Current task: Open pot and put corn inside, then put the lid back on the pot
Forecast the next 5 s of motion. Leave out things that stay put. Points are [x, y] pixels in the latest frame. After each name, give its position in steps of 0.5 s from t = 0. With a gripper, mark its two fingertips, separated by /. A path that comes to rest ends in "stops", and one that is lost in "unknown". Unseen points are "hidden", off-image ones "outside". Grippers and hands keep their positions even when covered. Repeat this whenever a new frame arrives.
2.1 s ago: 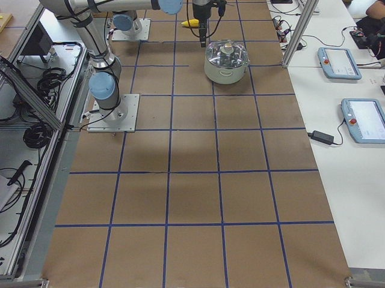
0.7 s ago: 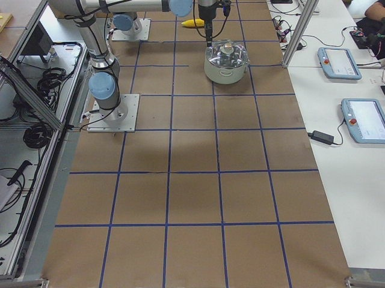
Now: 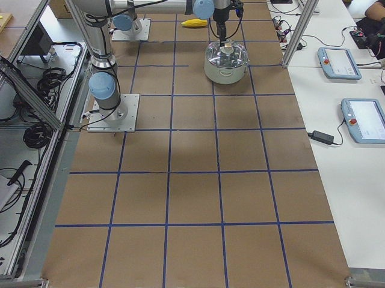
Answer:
glass pot lid: [227, 52] [227, 52] [227, 52] [227, 52] [227, 52] [227, 52] [228, 53] [229, 52] [234, 46] [237, 40] [226, 38]
robot's left gripper: outside outside outside outside outside outside outside outside outside outside outside/[202, 3]
robot's right gripper: [221, 36]/[223, 47] [221, 41]/[224, 52] [226, 41]/[229, 51] [230, 40]/[233, 50] [228, 41]/[231, 50] [225, 44]/[228, 53] [226, 46]/[228, 53] [227, 47]/[229, 52] [232, 37]/[234, 42] [238, 31]/[240, 37] [233, 28]/[235, 34]

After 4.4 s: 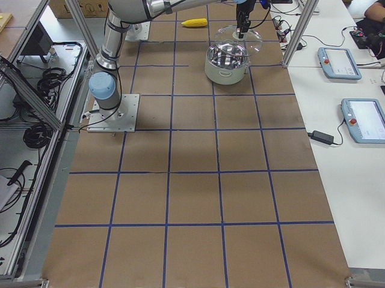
glass pot lid: [238, 40] [227, 38] [216, 36] [208, 38] [204, 45] [204, 48] [207, 50] [210, 51] stops
yellow corn cob: [194, 23] [194, 23] [194, 23] [194, 23] [196, 22] [200, 20] [213, 23] [226, 30] [230, 39] [228, 51] [227, 62]
robot's left gripper: outside outside/[202, 2] [202, 10]/[201, 17] [200, 17]/[198, 23] [199, 20]/[199, 23] [208, 17]/[208, 19] [220, 19]/[221, 21] [231, 31]/[231, 33] [235, 42]/[235, 44] [236, 50]/[236, 53] [236, 47]/[237, 55]
robot's right gripper: [238, 32]/[240, 37] [234, 29]/[237, 35] [216, 19]/[219, 26] [207, 31]/[209, 38] [203, 37]/[205, 44] [204, 41]/[206, 48] [207, 42]/[209, 49] [210, 43]/[211, 49] [214, 41]/[216, 48] [214, 40]/[216, 47] [210, 42]/[212, 48]

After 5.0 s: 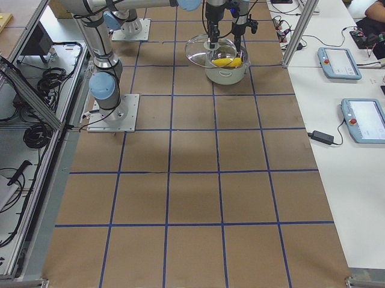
glass pot lid: [211, 50] [210, 52] [210, 52] [212, 50] [214, 48] [224, 42] [226, 45] [228, 49] stops
robot's left gripper: [236, 47]/[237, 55] [235, 28]/[236, 36] [220, 3]/[221, 11] outside outside stops
robot's right gripper: [210, 42]/[212, 48] [210, 43]/[212, 49] [208, 44]/[210, 51] [208, 43]/[210, 49] [213, 40]/[215, 45] [222, 34]/[224, 39] [226, 38]/[228, 43] [227, 42]/[229, 48] [230, 45]/[232, 51] stops

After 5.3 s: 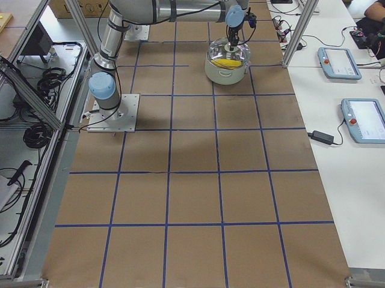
robot's right gripper: [230, 45]/[231, 50] [229, 44]/[231, 49] [229, 45]/[231, 50] [230, 45]/[231, 51] [229, 45]/[230, 51] [228, 45]/[229, 51] [227, 46]/[229, 51] [227, 45]/[228, 51] [228, 42]/[230, 52] [233, 42]/[235, 52] [233, 37]/[235, 48]

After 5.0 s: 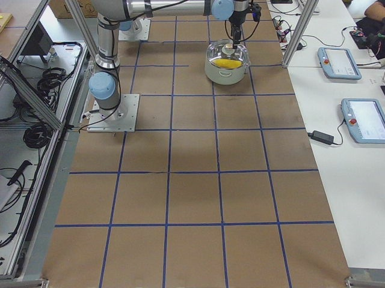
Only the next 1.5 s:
robot's right gripper: [233, 37]/[235, 48] [221, 34]/[223, 46] [222, 34]/[223, 46] [221, 38]/[222, 50]

